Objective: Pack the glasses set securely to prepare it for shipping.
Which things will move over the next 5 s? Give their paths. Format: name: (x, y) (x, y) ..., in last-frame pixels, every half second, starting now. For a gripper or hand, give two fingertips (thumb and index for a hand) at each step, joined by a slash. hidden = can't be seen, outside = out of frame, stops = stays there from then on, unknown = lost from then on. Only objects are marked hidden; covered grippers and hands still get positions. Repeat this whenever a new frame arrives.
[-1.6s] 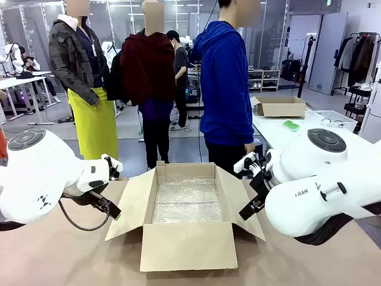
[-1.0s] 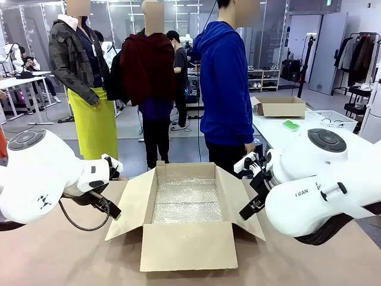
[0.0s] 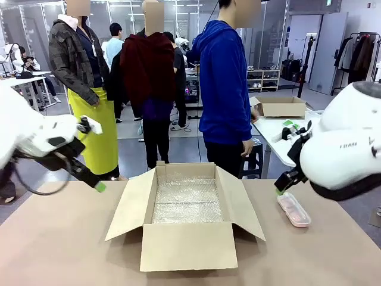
pink glasses case: (293, 210) (293, 210) (293, 210) (293, 210) (293, 210) (293, 210) (295, 203) (278, 192) (246, 181) (214, 170) (198, 173)
green glasses case: (291, 125) (285, 123) (280, 118) (275, 108) (276, 108) (268, 104) (258, 102) hidden hidden hidden hidden
black-framed glasses: hidden hidden hidden hidden hidden (287, 100) (262, 100) hidden hidden hidden hidden
hand on the left: (251, 152)/(245, 157) (264, 134)/(262, 138) (275, 119)/(276, 124) outside outside (292, 98)/(295, 99) (268, 98)/(271, 99) outside outside outside outside
hand on the right: (258, 116)/(255, 122) (271, 115)/(271, 119) (279, 112)/(282, 116) (269, 107)/(270, 111) outside (258, 104)/(261, 108) (253, 105)/(256, 108) outside outside outside outside
robot's left gripper: (107, 190)/(92, 178) (82, 185)/(71, 173) stops
robot's right gripper: (311, 183)/(288, 193) (327, 189)/(303, 194) (327, 189)/(302, 194) (321, 202)/(297, 206) (313, 211)/(289, 212) (306, 216)/(290, 216) (307, 212)/(291, 212) (314, 187)/(298, 189) (288, 167)/(278, 175) (223, 159)/(223, 169) (202, 178)/(202, 187)

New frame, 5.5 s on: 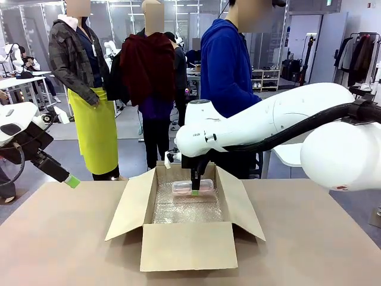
green glasses case: hidden hidden hidden hidden (267, 125) hidden hidden (268, 120) (272, 128) (277, 137) (281, 169)
black-framed glasses: hidden hidden hidden hidden (267, 125) hidden hidden (268, 120) (272, 128) (277, 137) (281, 169)
hand on the left: outside outside outside outside (267, 123)/(269, 130) (273, 123)/(273, 128) (272, 121)/(272, 127) (266, 119)/(268, 126) (268, 124)/(270, 134) (271, 129)/(272, 142) (276, 156)/(273, 172)
hand on the right: outside outside outside outside outside outside outside (271, 116)/(271, 125) (274, 118)/(276, 125) (278, 121)/(280, 126) (285, 124)/(286, 128)
robot's right gripper: (200, 185)/(200, 195) (199, 180)/(199, 193) (200, 181)/(199, 194) (200, 181)/(199, 194) (202, 160)/(201, 174) (226, 150)/(221, 163) (273, 164)/(261, 176) (313, 176)/(295, 183) stops

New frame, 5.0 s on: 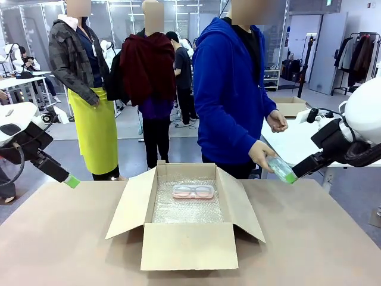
green glasses case: (281, 169) (282, 169) (279, 167) (278, 165) (277, 163) (277, 164) (277, 166) (269, 168) (275, 169) stops
black-framed glasses: (281, 169) (282, 169) (279, 167) (278, 165) (277, 163) (277, 164) (277, 166) (269, 168) (275, 169) stops
hand on the left: (276, 156)/(273, 172) (278, 159)/(277, 175) (274, 155)/(271, 172) (274, 153)/(270, 169) (274, 152)/(269, 168) (274, 153)/(270, 169) (274, 154)/(270, 170) (267, 156)/(262, 172) (273, 157)/(268, 173) stops
hand on the right: (285, 124)/(286, 128) (285, 129)/(287, 133) (285, 131)/(287, 135) (284, 128)/(287, 132) (283, 126)/(286, 130) (283, 126)/(286, 130) (283, 125)/(285, 129) (280, 127)/(283, 131) (284, 123)/(286, 127) (282, 124)/(284, 127) (277, 126)/(281, 129)

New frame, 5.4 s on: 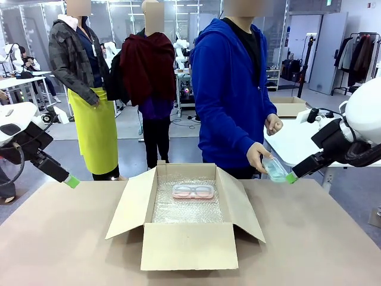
green glasses case: (274, 169) (275, 171) (277, 172) (278, 175) (278, 176) (277, 176) (280, 175) (283, 173) (285, 176) (286, 180) (287, 183)
black-framed glasses: (274, 169) (275, 171) (277, 172) (278, 175) (278, 176) (277, 176) (280, 175) (283, 173) (285, 176) (286, 180) (287, 183)
hand on the left: (271, 157)/(267, 173) (272, 158)/(266, 174) (273, 159)/(268, 175) (275, 162)/(270, 179) (275, 163)/(269, 180) (273, 164)/(268, 181) (275, 163)/(272, 179) (278, 162)/(275, 178) (279, 164)/(277, 180) (281, 167)/(277, 184) (283, 170)/(277, 187)

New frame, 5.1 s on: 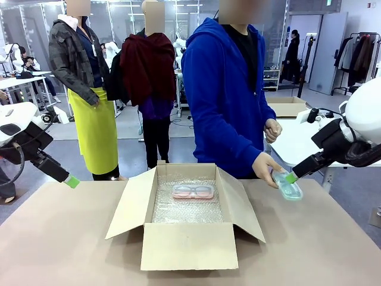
green glasses case: (287, 184) (293, 193) (299, 203) (303, 212) (303, 217) stops
black-framed glasses: (287, 184) (293, 193) (299, 203) (303, 212) (303, 217) stops
hand on the left: (283, 171)/(277, 188) (288, 179)/(283, 195) (294, 188)/(288, 204) (300, 196)/(290, 210) (297, 197)/(283, 204) (281, 174)/(276, 179) (244, 164)/(239, 168) (283, 151)/(291, 153) (282, 151)/(286, 153) (275, 146)/(277, 151) (274, 131)/(273, 139)
hand on the right: (274, 130)/(279, 134) (279, 127)/(282, 131) (279, 127)/(282, 131) (279, 126)/(282, 129) (280, 124)/(283, 127) (284, 119)/(285, 123) (285, 118)/(286, 122) (278, 123)/(279, 128) (271, 129)/(274, 135) (263, 127)/(267, 129) (265, 114)/(269, 115)
robot's right gripper: (315, 175)/(297, 182) (315, 175)/(297, 182) (315, 175)/(297, 182) (315, 175)/(297, 182) (315, 175)/(297, 182) (315, 175)/(297, 182) (316, 175)/(297, 182) (316, 175)/(297, 182) (320, 176)/(299, 180) (323, 200)/(300, 200) (325, 210)/(303, 210)

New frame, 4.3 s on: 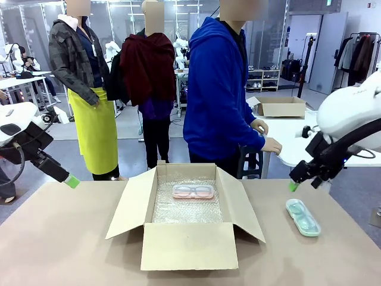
green glasses case: (303, 217) (303, 217) (303, 217) (303, 217) (303, 218) (307, 213) (313, 188) (291, 167) (227, 170) (193, 180) (189, 203)
black-framed glasses: (303, 217) (303, 217) (303, 217) (303, 217) (303, 218) (307, 213) (313, 188) (291, 167) (227, 170) (193, 180) (189, 203)
bubble wrap sheet: (280, 133) (274, 134) (275, 121) (270, 123) (294, 127) (296, 134) (292, 137) (287, 135) (288, 128) (289, 126) hidden
hand on the left: (279, 149)/(280, 153) (271, 142)/(271, 150) (278, 115)/(276, 123) (263, 118)/(261, 125) (287, 129)/(289, 135) (299, 139)/(301, 145) (302, 144)/(303, 150) outside (307, 113)/(304, 118) outside outside
hand on the right: (263, 129)/(267, 133) (264, 123)/(268, 124) (267, 100)/(271, 101) (276, 102)/(281, 103) (295, 109)/(300, 109) (298, 123)/(301, 124) (298, 124)/(302, 126) outside outside outside outside
robot's right gripper: (321, 188)/(299, 190) (325, 208)/(302, 209) (325, 213)/(302, 213) (322, 219)/(299, 218) (315, 224)/(299, 224) (318, 221)/(301, 222) (326, 190)/(308, 193) (306, 169)/(295, 177) (231, 171)/(231, 181) (198, 178)/(198, 190) (197, 206)/(196, 218)

